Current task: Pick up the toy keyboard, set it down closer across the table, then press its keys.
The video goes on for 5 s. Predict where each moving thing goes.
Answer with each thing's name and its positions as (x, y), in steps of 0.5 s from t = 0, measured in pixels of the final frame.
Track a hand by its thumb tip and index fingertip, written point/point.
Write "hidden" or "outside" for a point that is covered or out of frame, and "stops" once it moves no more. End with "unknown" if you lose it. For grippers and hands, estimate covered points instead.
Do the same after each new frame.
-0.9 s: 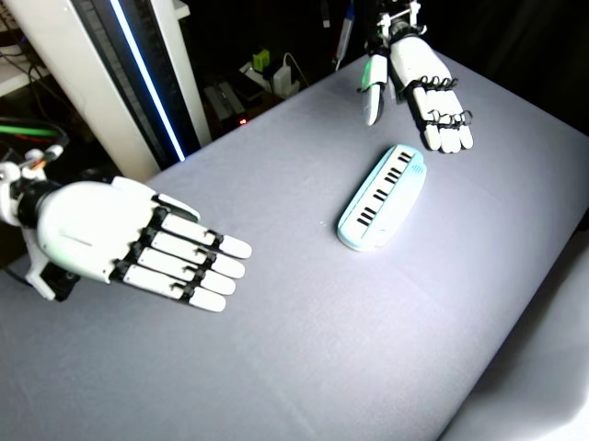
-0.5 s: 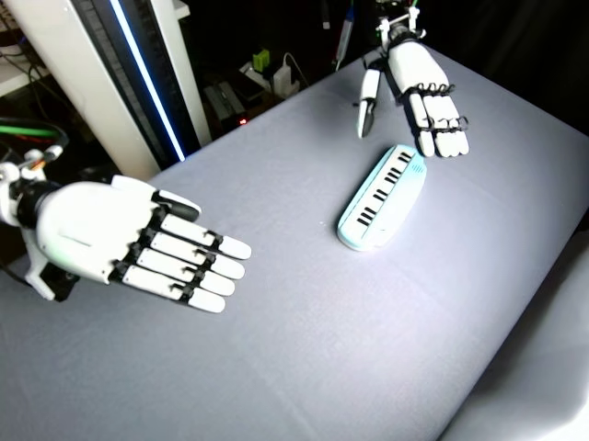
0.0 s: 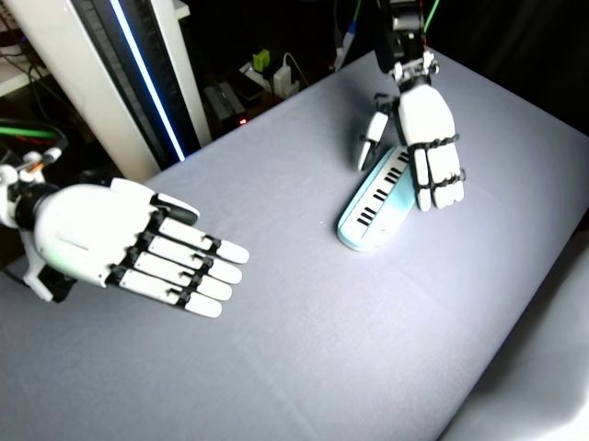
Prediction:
light blue toy keyboard: (382, 198) (382, 198) (390, 201) (384, 198) (342, 209) (288, 251) (287, 268) stops
left robot hand: (197, 217)/(248, 257) (196, 221)/(246, 260) (195, 223)/(245, 261) (195, 223)/(246, 261) (196, 214)/(245, 253) (195, 180)/(247, 215) (196, 174)/(248, 208) (197, 173)/(252, 202) (242, 209)/(299, 238) (244, 214)/(287, 253) (237, 208)/(295, 241)
right robot hand: (362, 169)/(424, 209) (359, 180)/(421, 225) (369, 184)/(425, 220) (363, 180)/(414, 218) (329, 186)/(366, 230) (286, 220)/(306, 280) (273, 235)/(288, 305) (340, 191)/(386, 239) (381, 144)/(438, 163) (387, 138)/(442, 152) (389, 137)/(445, 149)

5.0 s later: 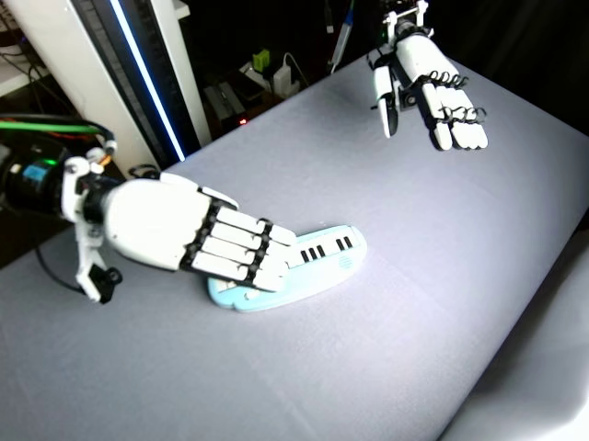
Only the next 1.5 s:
left robot hand: (237, 208)/(295, 241) (230, 203)/(287, 239) (224, 199)/(279, 238) (160, 152)/(225, 172)
right robot hand: (389, 137)/(445, 149) (390, 136)/(444, 149) (390, 136)/(444, 149) (388, 97)/(465, 84)

